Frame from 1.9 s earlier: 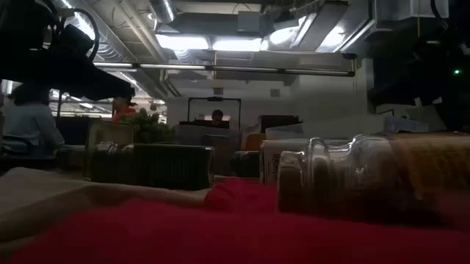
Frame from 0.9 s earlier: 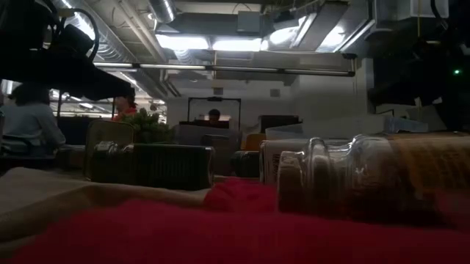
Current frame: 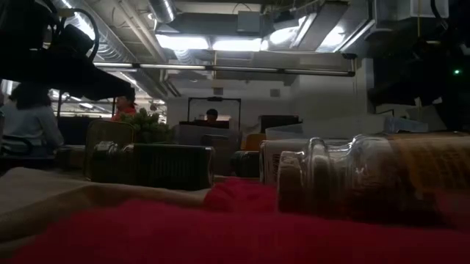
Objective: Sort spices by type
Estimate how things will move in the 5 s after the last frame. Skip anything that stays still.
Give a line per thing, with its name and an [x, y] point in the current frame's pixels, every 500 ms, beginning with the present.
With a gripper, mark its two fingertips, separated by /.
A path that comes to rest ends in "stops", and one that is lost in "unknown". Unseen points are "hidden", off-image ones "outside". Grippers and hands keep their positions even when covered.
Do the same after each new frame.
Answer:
robot's left gripper: [134, 93]/[130, 89] [134, 92]/[130, 88] [134, 94]/[130, 88] [134, 94]/[130, 88] [134, 94]/[132, 86] [139, 59]/[139, 48] [171, 53]/[179, 47] [196, 96]/[204, 95] [201, 105]/[206, 105] [199, 128]/[204, 129] [196, 140]/[201, 141]

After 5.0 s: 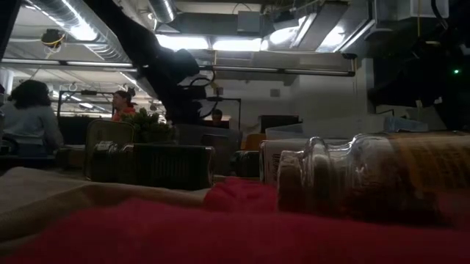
translucent plastic bin: [206, 149] [201, 125] [202, 133] [203, 141] [203, 148] stops
small jar of brown spice: hidden hidden hidden hidden [218, 102] [258, 88] [284, 106] hidden hidden hidden hidden
robot's left gripper: [196, 140]/[201, 141] [197, 143]/[202, 144] [199, 143]/[200, 143] [206, 133]/[206, 133] [225, 97]/[225, 97] [266, 73]/[266, 73] [295, 98]/[295, 98] [294, 124]/[294, 124] [293, 125]/[293, 125] [290, 124]/[294, 124] [279, 82]/[282, 80]
robot's right gripper: [371, 99]/[376, 102] [371, 99]/[376, 102] [371, 99]/[376, 102] [371, 99]/[376, 102] [371, 99]/[376, 102] [371, 99]/[376, 102] [371, 99]/[376, 102] [371, 99]/[376, 102] [371, 99]/[376, 102] [371, 99]/[376, 102] [372, 85]/[377, 89]

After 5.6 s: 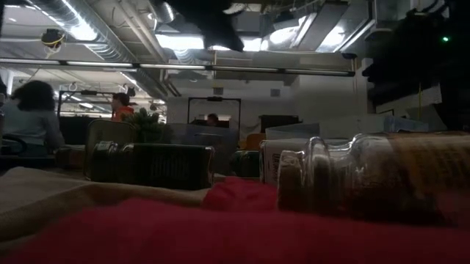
robot's left gripper: [241, 50]/[241, 49] [186, 57]/[186, 55] [176, 67]/[176, 66] stops
robot's right gripper: [364, 72]/[370, 77] [359, 76]/[367, 77] [387, 114]/[392, 112] [399, 136]/[402, 134] [382, 139]/[391, 136] [378, 141]/[390, 137] [404, 140]/[406, 137] [435, 149]/[428, 148] [450, 169]/[441, 165] [447, 168]/[442, 166] [445, 167]/[444, 167]

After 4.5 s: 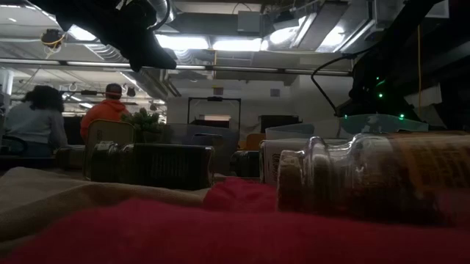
red-orange spice packet: hidden hidden hidden hidden hidden [312, 77] [300, 73] [276, 70] [257, 63] [251, 62] [248, 62]
robot's left gripper: [175, 68]/[176, 67] [175, 68]/[176, 67] [175, 68]/[176, 67] [176, 68]/[176, 66] [207, 63]/[208, 61] [232, 77]/[236, 67] [245, 69]/[250, 59] [246, 64]/[251, 53] [246, 61]/[251, 50] [246, 58]/[250, 51] [248, 56]/[248, 55]
robot's right gripper: [447, 168]/[442, 166] [444, 167]/[444, 166] [441, 141]/[440, 141] [417, 117]/[417, 117] [383, 98]/[383, 98] [333, 82]/[333, 82] [314, 74]/[313, 74] [288, 76]/[288, 75] [269, 69]/[269, 68] [261, 67]/[260, 67] [260, 69]/[260, 65]

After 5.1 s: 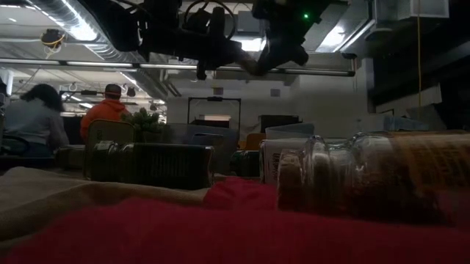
red-orange spice packet: [248, 62] [241, 84] [239, 90] [236, 92] [240, 83] [241, 84] [248, 90] [268, 98] [290, 105] [299, 119] hidden
robot's left gripper: [248, 56]/[248, 56] [247, 75]/[247, 75] [245, 88]/[245, 88] [248, 82]/[248, 82] [251, 76]/[251, 76] [251, 76]/[251, 76] [253, 74]/[252, 74] [249, 80]/[249, 80] stops
robot's right gripper: [260, 69]/[260, 65] [265, 73]/[264, 65] [263, 77]/[262, 72] [258, 71]/[253, 70] [258, 68]/[254, 70] [255, 68]/[255, 68] [260, 72]/[260, 72] [275, 75]/[275, 75] [302, 87]/[302, 87] [310, 106]/[310, 106] [310, 124]/[310, 124]

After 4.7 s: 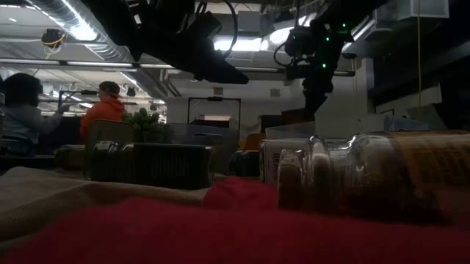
robot's left gripper: [247, 82]/[248, 82] [247, 82]/[248, 82] [247, 82]/[248, 82] [247, 81]/[248, 80] [237, 72]/[237, 69] [186, 80]/[184, 75] [132, 111]/[129, 107] [120, 125]/[121, 122] [114, 137]/[115, 134] [114, 149]/[116, 147] [115, 157]/[118, 156]
robot's right gripper: [307, 118]/[307, 118] [310, 129]/[310, 129] [313, 129]/[313, 128] [324, 118]/[324, 116] [330, 100]/[331, 99] stops

